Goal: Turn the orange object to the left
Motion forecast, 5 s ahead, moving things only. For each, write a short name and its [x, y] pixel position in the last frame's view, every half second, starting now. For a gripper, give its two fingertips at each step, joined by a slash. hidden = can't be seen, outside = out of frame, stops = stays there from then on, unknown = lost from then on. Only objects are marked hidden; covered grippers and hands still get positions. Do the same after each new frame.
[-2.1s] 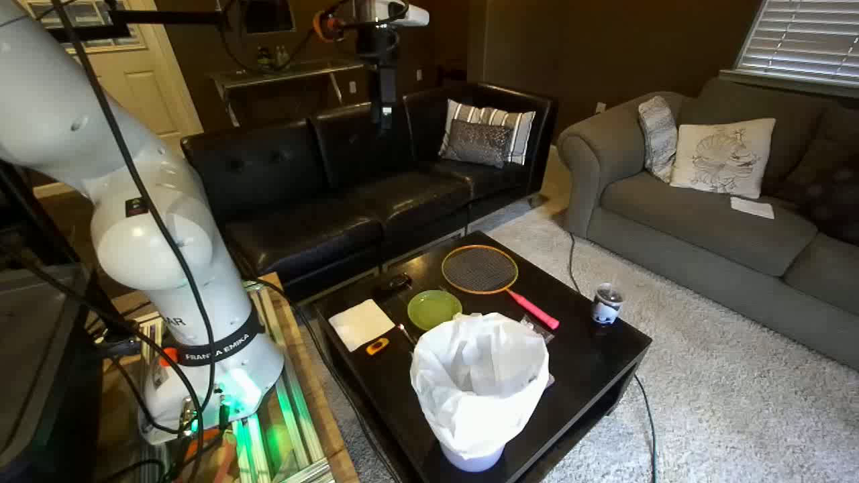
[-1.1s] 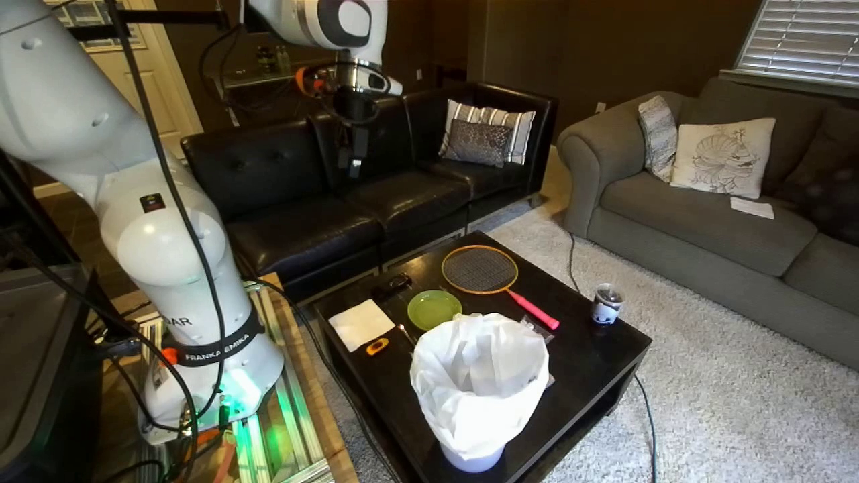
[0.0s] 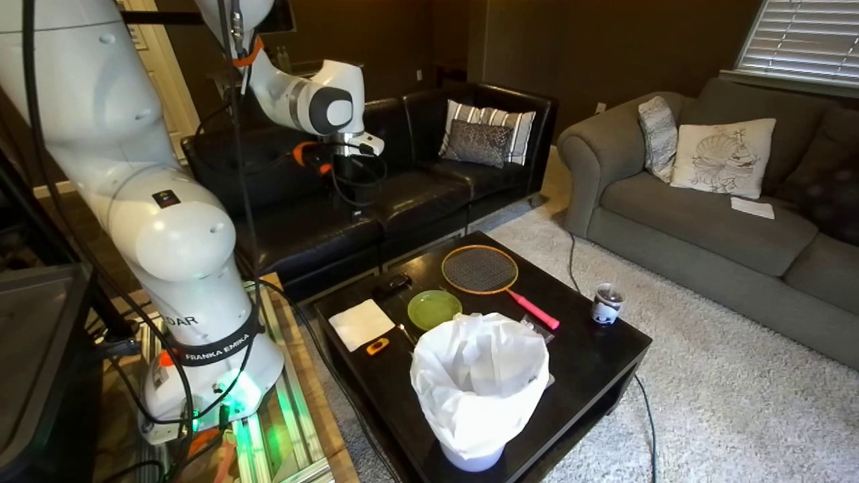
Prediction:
gripper: [356, 221]/[339, 208] [349, 242]/[331, 229] [348, 271]/[329, 257] [352, 293]/[335, 279] [354, 304]/[337, 289] [358, 305]/[341, 291] [368, 317]/[351, 304] [371, 324]/[353, 312] [374, 331]/[357, 319] [381, 339]/[363, 327] [386, 346]/[369, 333]

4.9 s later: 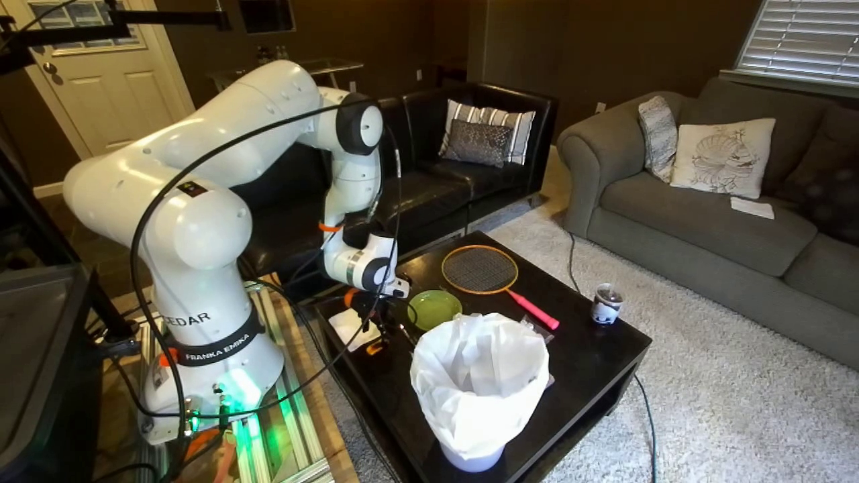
gripper: [385, 345]/[368, 332] [388, 349]/[372, 335] [385, 349]/[375, 341] [390, 350]/[375, 338] [396, 352]/[380, 339] [391, 351]/[383, 345] [390, 350]/[383, 345] [385, 337]/[377, 333] [387, 328]/[378, 326] stops

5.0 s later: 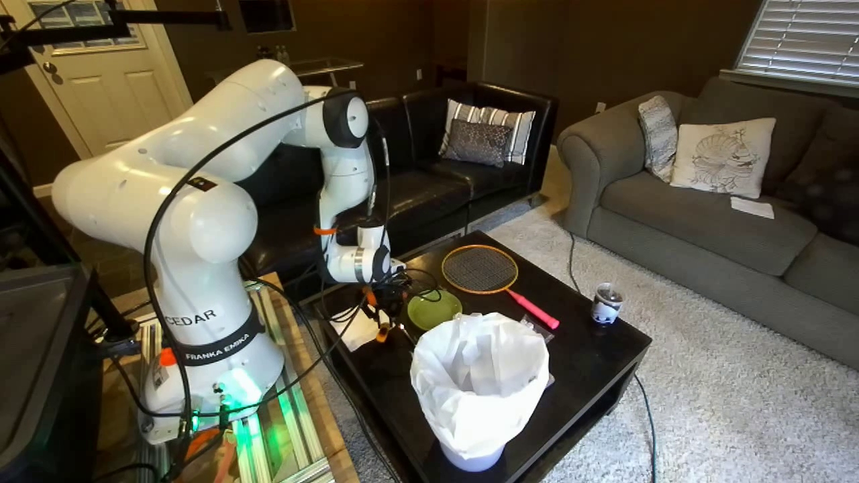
gripper: [392, 325]/[382, 326] [392, 322]/[382, 325] [389, 325]/[380, 330] [382, 328]/[374, 333] [379, 330]/[371, 335] [378, 332]/[370, 338] [378, 337]/[371, 343] [381, 334]/[369, 344] [389, 328]/[369, 345] [404, 317]/[381, 331] [415, 310]/[387, 318]

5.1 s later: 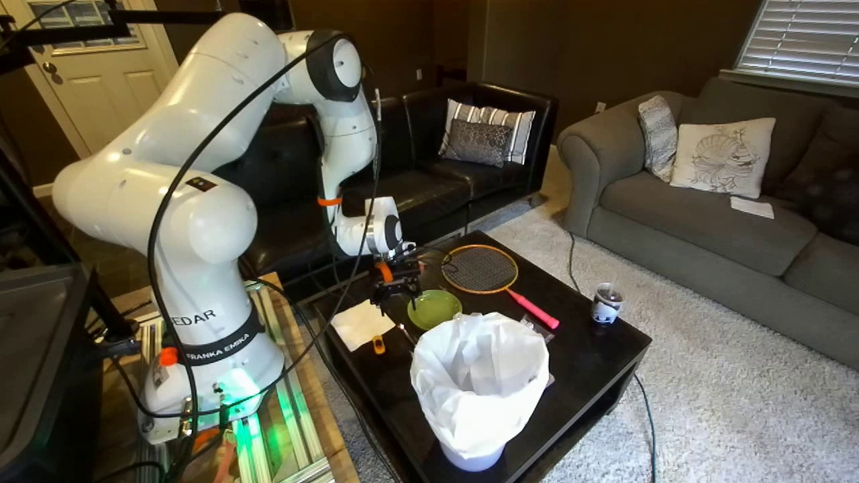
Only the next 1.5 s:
gripper: [415, 309]/[386, 315] [404, 305]/[376, 304] [385, 308]/[362, 300] [377, 311]/[361, 296]

